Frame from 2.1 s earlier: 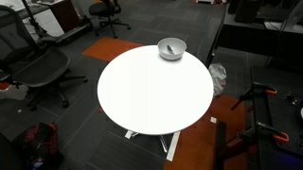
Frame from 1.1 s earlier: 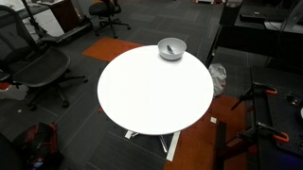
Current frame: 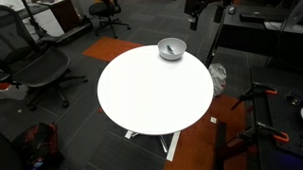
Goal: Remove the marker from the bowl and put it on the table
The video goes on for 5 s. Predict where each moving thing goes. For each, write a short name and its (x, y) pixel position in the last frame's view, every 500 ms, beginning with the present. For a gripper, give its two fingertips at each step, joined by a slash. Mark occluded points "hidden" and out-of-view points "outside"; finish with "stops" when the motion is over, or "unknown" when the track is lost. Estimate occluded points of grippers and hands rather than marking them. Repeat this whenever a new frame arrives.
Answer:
gripper: (215, 22)/(194, 29) (208, 29)/(187, 34) (206, 36)/(186, 40) (205, 36)/(186, 40) (204, 34)/(186, 38) (196, 34)/(179, 36) (189, 36)/(173, 37) (184, 39)/(169, 41) (181, 42)/(167, 44) (180, 44)/(166, 46) (178, 46)/(164, 49)

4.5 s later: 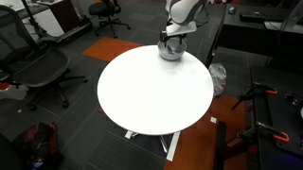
teal marker: (171, 51) (171, 51) (171, 51) (171, 51) (172, 46) (176, 32) (177, 22) (175, 17) (171, 18) (167, 25) (163, 35)
gripper: (180, 43)/(166, 46) (178, 46)/(165, 49) (175, 49)/(167, 51) (172, 50)/(169, 50) (172, 44)/(169, 45) (176, 28)/(174, 28) (177, 19)/(174, 19) (173, 12)/(170, 12) (168, 12)/(164, 13) (162, 20)/(159, 21) (158, 29)/(154, 30)

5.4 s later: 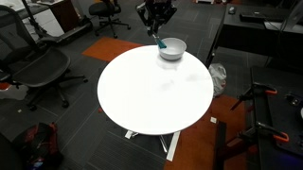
teal marker: (158, 40) (148, 51) (143, 65) (143, 74) (143, 82) (144, 87) (144, 91) (144, 93) (148, 92) stops
gripper: (154, 34)/(149, 34) (146, 46)/(141, 46) (140, 59)/(136, 60) (141, 69)/(137, 70) (140, 77)/(137, 78) (141, 82)/(138, 83) (142, 85)/(138, 87) (144, 86)/(137, 88) (147, 78)/(131, 83) (152, 64)/(135, 70) (153, 51)/(135, 56)

